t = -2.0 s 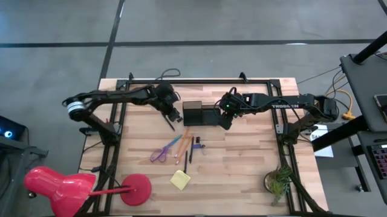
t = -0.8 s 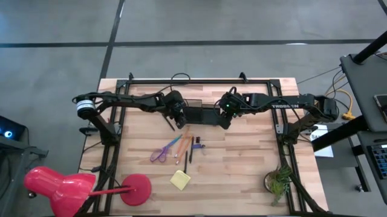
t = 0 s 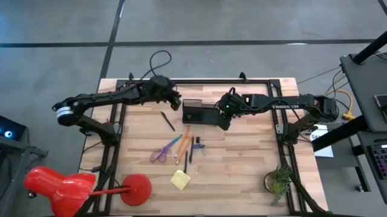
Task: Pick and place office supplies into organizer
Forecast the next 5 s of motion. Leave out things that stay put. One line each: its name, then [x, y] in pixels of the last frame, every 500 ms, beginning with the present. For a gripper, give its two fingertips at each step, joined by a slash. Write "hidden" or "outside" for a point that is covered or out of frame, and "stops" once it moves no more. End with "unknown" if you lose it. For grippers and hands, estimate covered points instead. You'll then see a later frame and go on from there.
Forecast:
robot's left gripper: [179, 92]/[181, 94] [186, 96]/[187, 96] [180, 92]/[181, 93] [172, 92]/[173, 93] [170, 94]/[171, 96] stops
robot's right gripper: [219, 115]/[222, 111] [218, 114]/[220, 111] [218, 118]/[220, 114] [216, 143]/[215, 138] [206, 147]/[206, 143] [207, 147]/[207, 145] [205, 145]/[205, 145] [202, 124]/[202, 124] [196, 119]/[196, 119] [194, 116]/[194, 116] [192, 119]/[194, 118]

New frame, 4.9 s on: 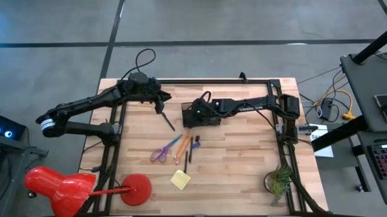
robot's right gripper: [192, 118]/[194, 117] [205, 138]/[203, 134] [204, 141]/[201, 138] [200, 137]/[198, 134] [198, 138]/[197, 136] [198, 137]/[198, 137] [195, 126]/[195, 126] [198, 132]/[198, 132] [199, 133]/[198, 129] [200, 134]/[198, 130] [197, 139]/[195, 134]

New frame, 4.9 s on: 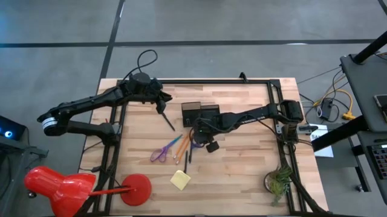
robot's right gripper: [199, 139]/[197, 134] [197, 139]/[195, 135] [197, 135]/[196, 134] [192, 120]/[192, 120] [191, 117]/[191, 117] [193, 115]/[193, 114] [198, 132]/[196, 127] [198, 149]/[196, 143] [196, 147]/[194, 141] [195, 149]/[193, 143] [195, 146]/[195, 143]

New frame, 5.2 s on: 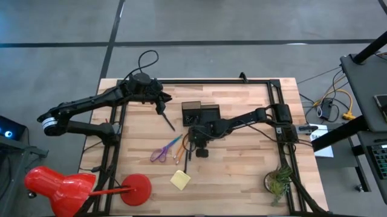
robot's left gripper: [171, 96]/[171, 98] [171, 96]/[172, 98] [171, 96]/[172, 98] [169, 93]/[170, 95] [164, 101]/[165, 103] [166, 116]/[166, 118] [168, 108]/[167, 110] [166, 108]/[162, 113] [167, 110]/[164, 115] [165, 115]/[165, 116] [163, 116]/[163, 116]
robot's right gripper: [194, 140]/[194, 140] [197, 107]/[198, 106] [191, 118]/[192, 117] [192, 120]/[193, 117] [191, 123]/[191, 116] [208, 125]/[207, 117] [218, 128]/[216, 120] [224, 121]/[222, 113] [229, 123]/[227, 116] stops

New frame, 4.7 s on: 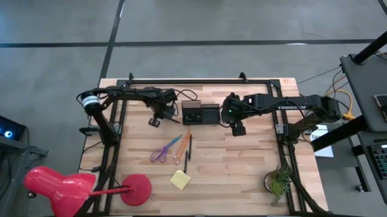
black pen: [169, 118] [169, 121] [170, 123] [171, 124] [171, 124] [171, 123] [171, 124] [170, 138] stops
robot's left gripper: [163, 117]/[163, 117] [165, 105]/[165, 105] [165, 118]/[165, 118] [166, 123]/[166, 124] [167, 126]/[168, 128] [173, 123]/[173, 123] [173, 123]/[173, 123] [170, 128]/[170, 128] [164, 135]/[164, 135] [162, 142]/[162, 143] [160, 142]/[160, 142]
robot's right gripper: [228, 123]/[227, 115] [227, 120]/[226, 113] [226, 119]/[225, 111] [207, 117]/[207, 109] [200, 116]/[200, 109] [200, 116]/[200, 109] [200, 116]/[200, 109] [199, 120]/[198, 113] [187, 129]/[186, 126] [180, 132]/[180, 129] [180, 136]/[180, 132]

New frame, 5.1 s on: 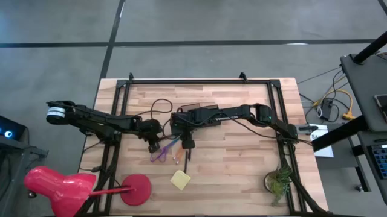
robot's left gripper: [160, 140]/[161, 141] [160, 139]/[160, 139] [160, 138]/[160, 139] [160, 138]/[160, 138] [161, 138]/[161, 138] [161, 138]/[161, 138] [161, 138]/[161, 138] [161, 138]/[161, 138] [164, 137]/[164, 137] [161, 137]/[161, 137] [160, 128]/[160, 128]
robot's right gripper: [180, 137]/[179, 133] [181, 121]/[181, 116] [190, 110]/[190, 105] [182, 130]/[181, 125] [179, 133]/[179, 130] [182, 135]/[182, 132] stops

